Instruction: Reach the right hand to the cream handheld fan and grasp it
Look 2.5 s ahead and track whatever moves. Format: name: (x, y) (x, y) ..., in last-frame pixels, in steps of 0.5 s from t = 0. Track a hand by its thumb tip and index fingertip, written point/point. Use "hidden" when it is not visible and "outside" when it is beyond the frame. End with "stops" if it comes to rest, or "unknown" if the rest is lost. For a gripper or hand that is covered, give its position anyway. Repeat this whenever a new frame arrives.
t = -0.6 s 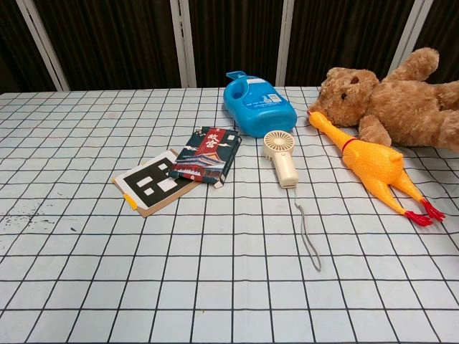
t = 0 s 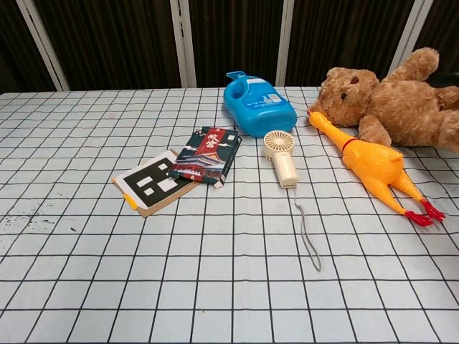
right robot hand: outside (349, 161)/(318, 136) (312, 173)/(287, 151) (308, 175)/(284, 151) (308, 181)/(284, 154) (306, 170)/(281, 144)

